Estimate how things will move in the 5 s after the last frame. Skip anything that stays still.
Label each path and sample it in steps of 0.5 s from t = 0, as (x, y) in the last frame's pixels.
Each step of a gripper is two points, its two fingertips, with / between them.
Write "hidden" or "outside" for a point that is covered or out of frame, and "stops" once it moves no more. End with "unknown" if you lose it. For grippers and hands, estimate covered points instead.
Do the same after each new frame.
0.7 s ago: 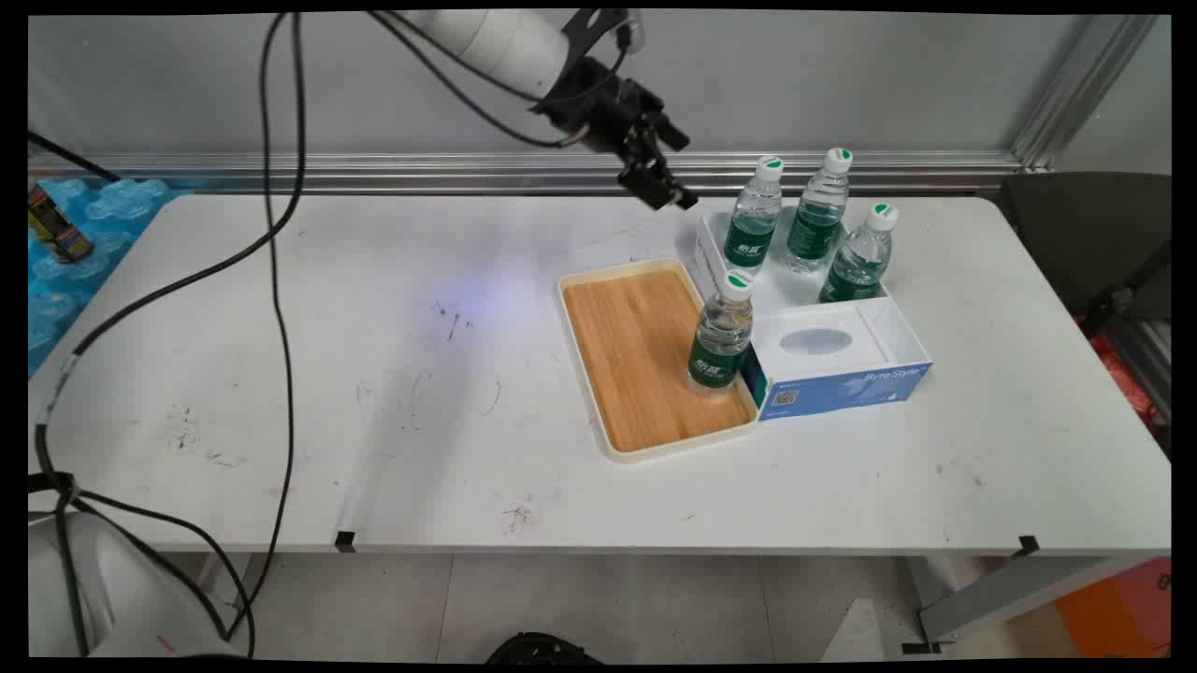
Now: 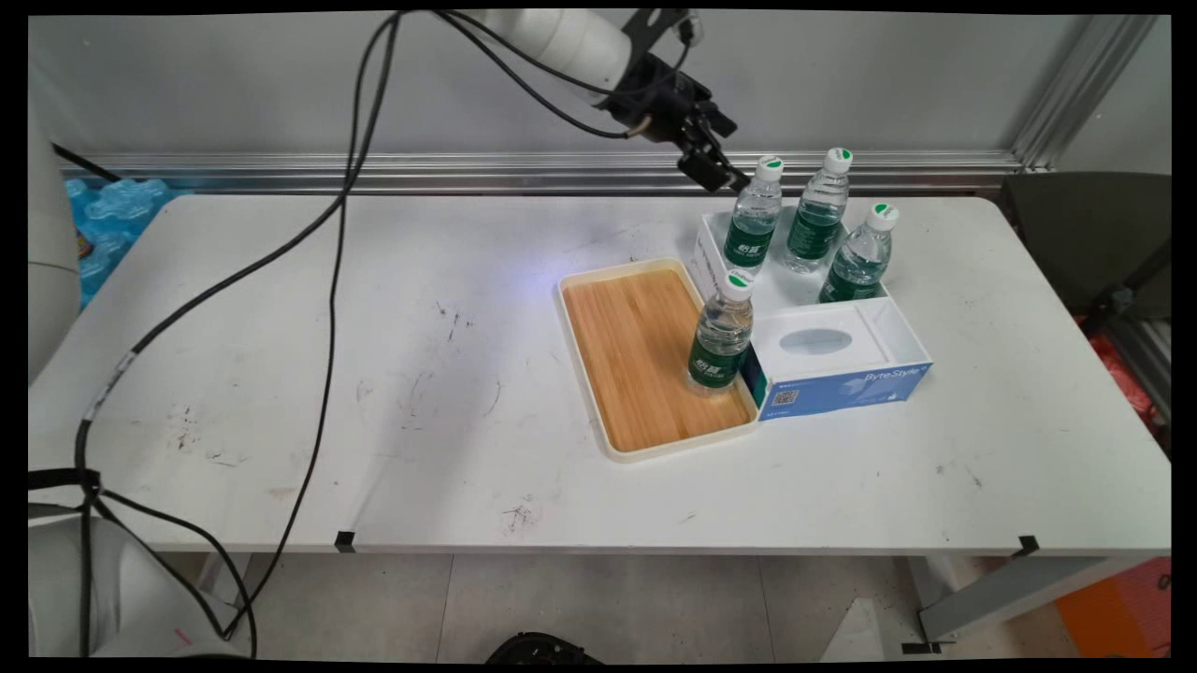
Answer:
water bottle with green label: (754, 221) (754, 221) (754, 221) (754, 221) (756, 216) (765, 195) (756, 176) (710, 186) (673, 227) (647, 279) (642, 318)
black robot gripper: (744, 185)/(731, 129) (761, 198)/(748, 145) (773, 208)/(759, 160) (779, 213)/(763, 171) (784, 206)/(770, 173) (796, 184)/(781, 152) (785, 164)/(771, 132) (738, 175)/(725, 141) (698, 219)/(686, 183) (670, 271)/(660, 234) (663, 314)/(655, 277)

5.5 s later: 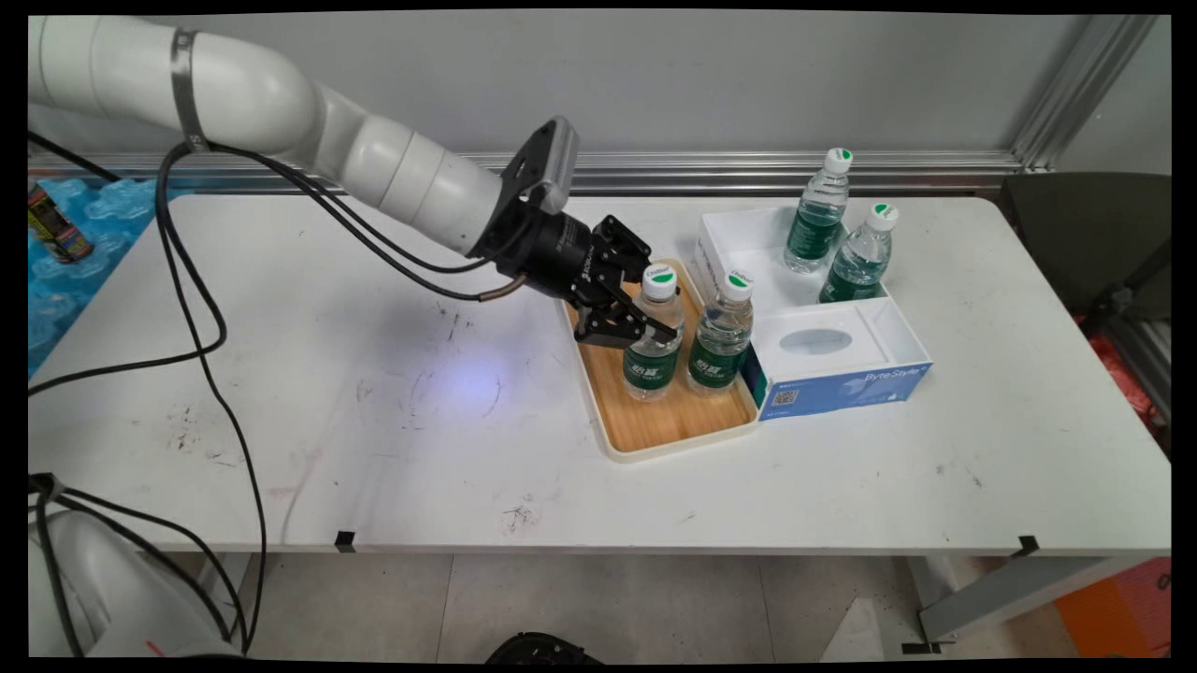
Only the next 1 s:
black robot gripper: (673, 335)/(666, 297) (677, 350)/(670, 312) (671, 367)/(664, 308)

